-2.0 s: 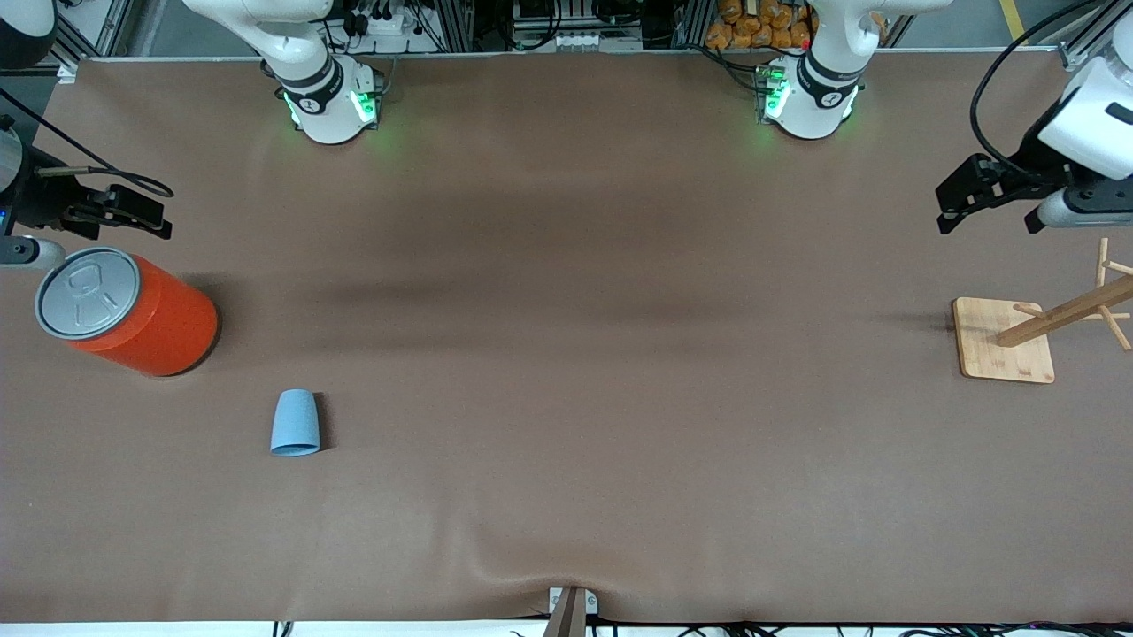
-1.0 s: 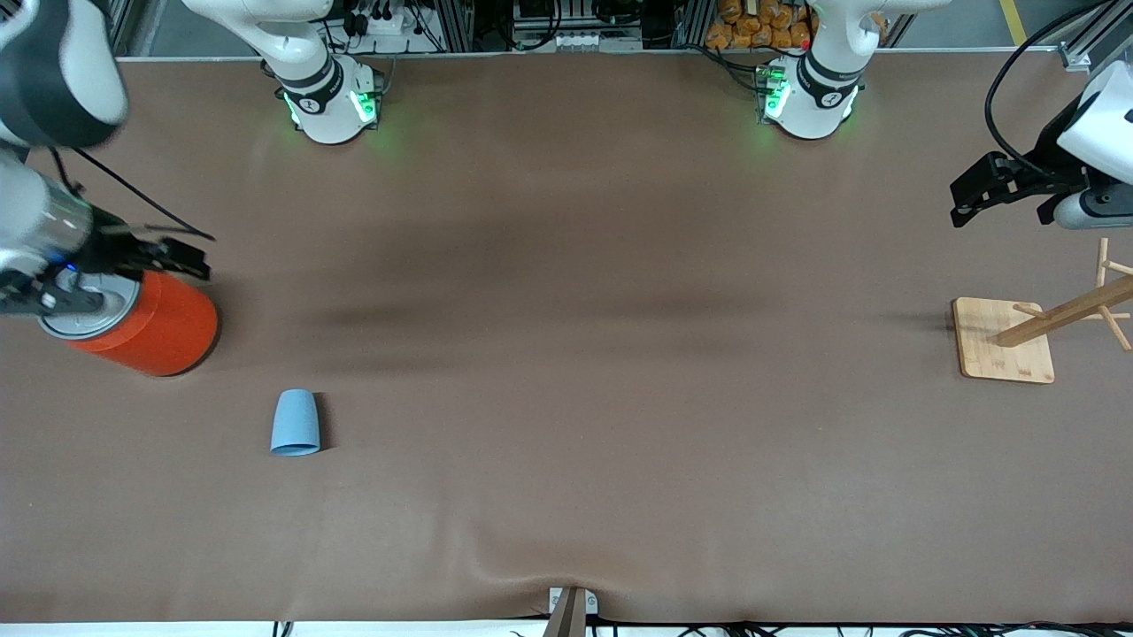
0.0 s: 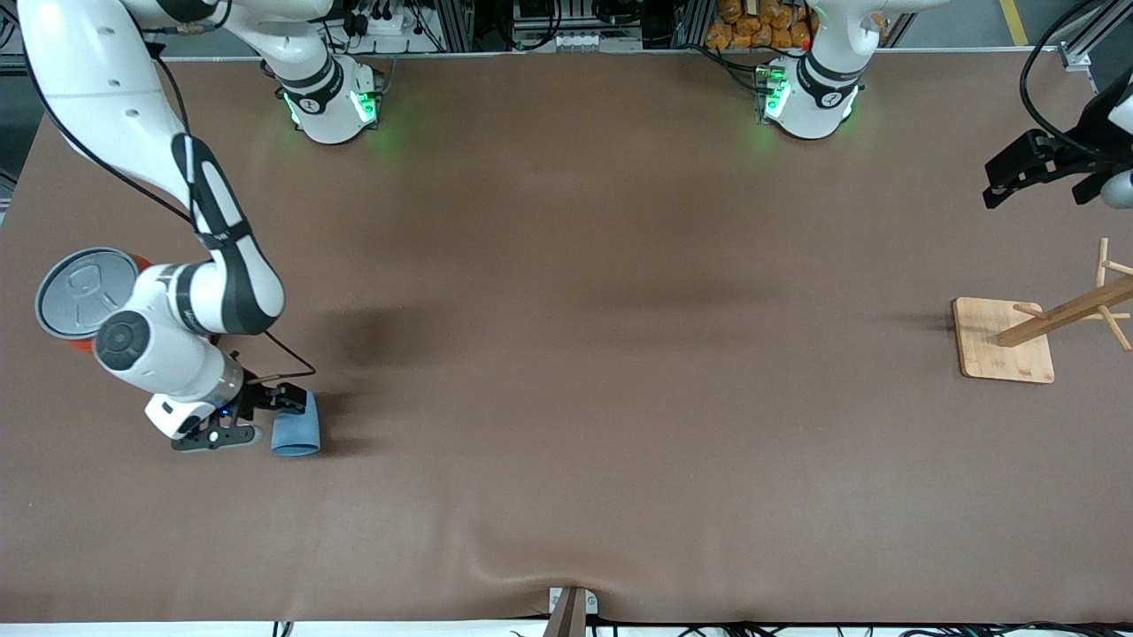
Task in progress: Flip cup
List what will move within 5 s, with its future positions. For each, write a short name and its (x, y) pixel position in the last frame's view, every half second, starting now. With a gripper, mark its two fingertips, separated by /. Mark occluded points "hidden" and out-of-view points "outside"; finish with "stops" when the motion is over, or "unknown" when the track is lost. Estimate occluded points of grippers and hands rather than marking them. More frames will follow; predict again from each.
light blue cup: (296, 423) (301, 424) (348, 421) (478, 388) (557, 350) (586, 329) (579, 333) (575, 341) (563, 362) (555, 371) (547, 379)
robot's left gripper: (989, 201)/(1071, 197) (988, 184)/(1070, 179) (1019, 176)/(1106, 168) (1036, 174)/(1126, 165) (1035, 176)/(1125, 168) (1026, 180)/(1115, 173) (918, 250)/(987, 252) (800, 304)/(846, 310) (690, 321)/(727, 326) (622, 363)/(647, 365) (574, 380)/(601, 383)
robot's right gripper: (251, 415)/(299, 409) (274, 430)/(317, 423) (325, 425)/(363, 414) (458, 393)/(492, 370) (541, 366)/(566, 337) (576, 348)/(588, 318) (571, 354)/(581, 320) (564, 359)/(581, 324) (537, 355)/(564, 320) (479, 335)/(521, 302) (386, 334)/(443, 306)

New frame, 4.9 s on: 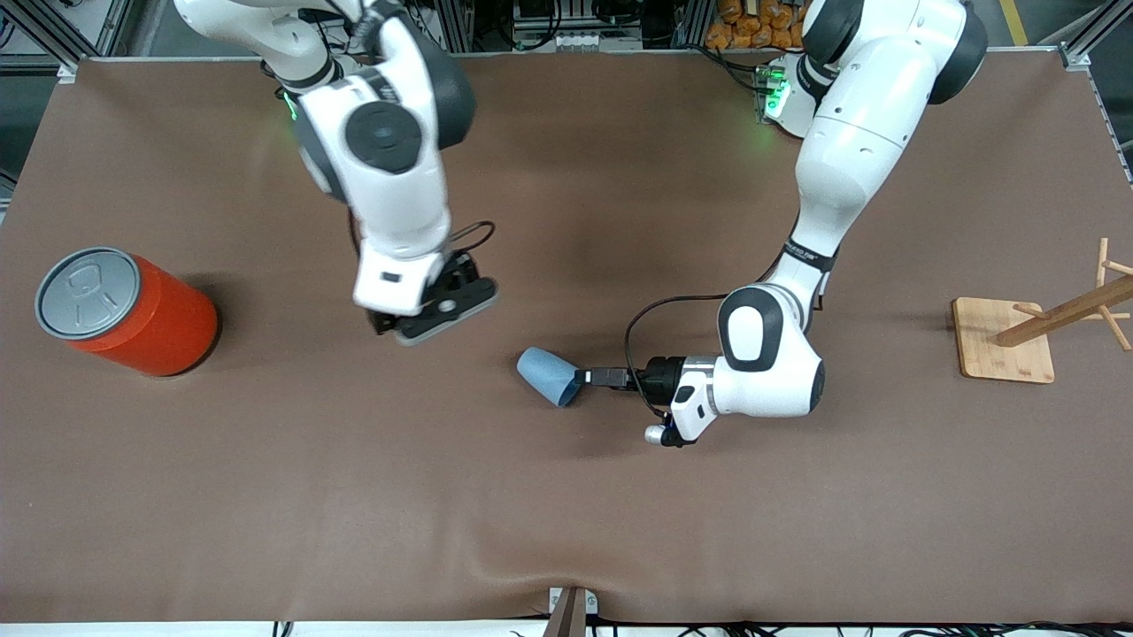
light blue cup: (549, 377) (539, 388) (526, 401) (516, 410) (508, 418) (497, 427) stops
robot's left gripper: (576, 377)/(604, 379) (561, 392)/(588, 402) (539, 409)/(570, 424) (515, 416)/(549, 433) (502, 417)/(535, 435) (502, 420)/(531, 435) (500, 421)/(528, 436) (488, 428)/(518, 444) (498, 439)/(529, 456) (496, 435)/(526, 452) (489, 431)/(519, 447)
robot's right gripper: (405, 331)/(460, 302) (306, 335)/(368, 316) (238, 319)/(303, 307) (161, 299)/(227, 295) (113, 291)/(179, 290) (94, 288)/(159, 285) (107, 278)/(170, 276) (115, 271)/(177, 268) stops

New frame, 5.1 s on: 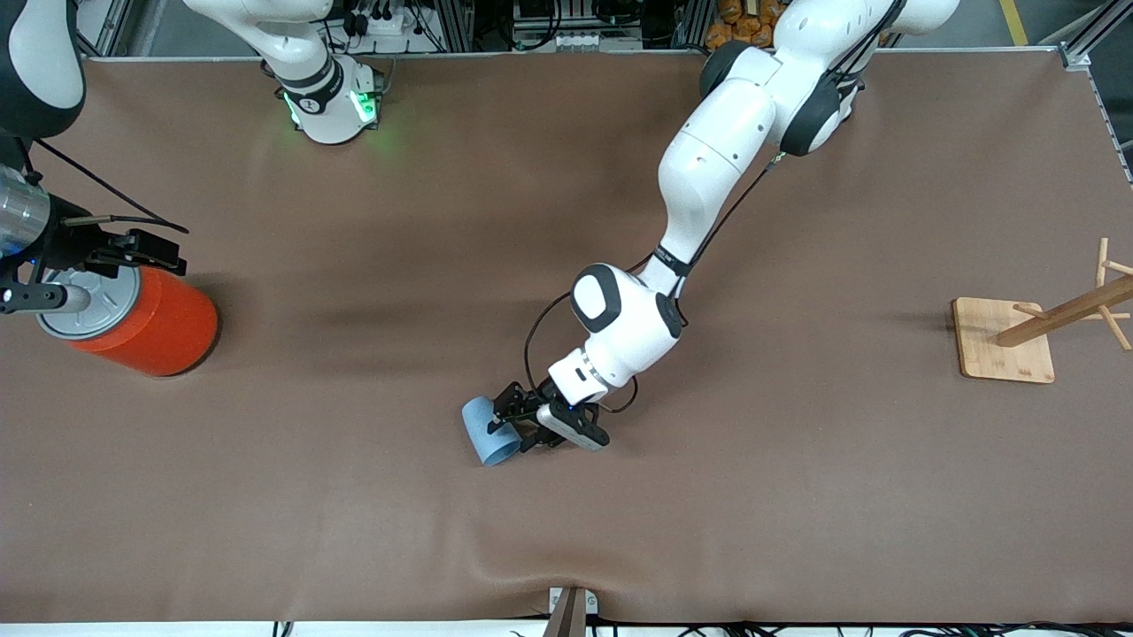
light blue cup: (490, 430) (490, 430) (490, 430) (489, 431) (485, 433) (480, 432) (481, 438) (484, 449) (548, 432) (639, 386) (708, 366)
robot's left gripper: (489, 431)/(519, 448) (494, 437)/(525, 453) (495, 439)/(512, 448) (495, 440)/(510, 448) (488, 433)/(503, 441) (482, 427)/(489, 431) (473, 428)/(476, 429) (473, 441)/(476, 443) (540, 424)/(542, 425) (636, 373)/(639, 374) (695, 359)/(697, 360)
robot's right gripper: (120, 271)/(182, 269) (120, 271)/(183, 269) (121, 271)/(183, 268) (122, 271)/(184, 269) (123, 271)/(185, 269) (124, 271)/(186, 268) (125, 271)/(187, 268) (125, 271)/(187, 268) (125, 272)/(187, 269) (116, 272)/(179, 269) (90, 272)/(156, 270)

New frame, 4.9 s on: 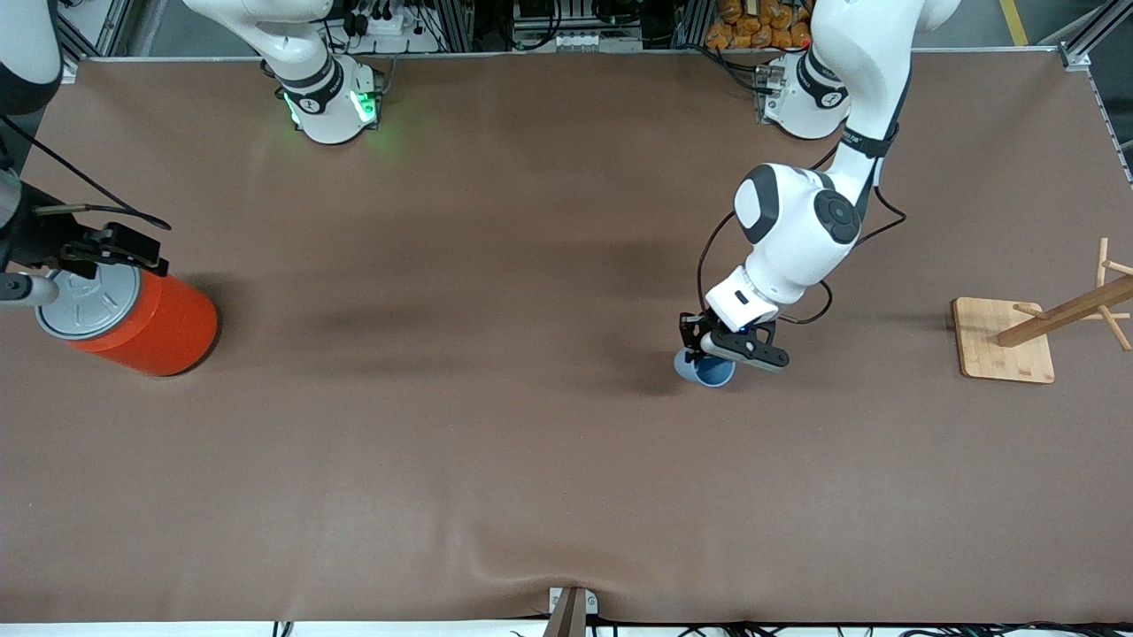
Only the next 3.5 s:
light blue cup: (705, 366) (721, 363) (736, 363) (727, 353) stops
robot's left gripper: (689, 359)/(692, 360) (702, 356)/(705, 357) (715, 355)/(717, 356) (703, 334)/(737, 346) (724, 324)/(775, 342) (808, 280)/(874, 290) (922, 213)/(1000, 216) (949, 191)/(1033, 193)
robot's right gripper: (97, 272)/(163, 270) (86, 259)/(152, 258) (79, 258)/(146, 257) (75, 260)/(142, 259) (73, 263)/(141, 263) stops

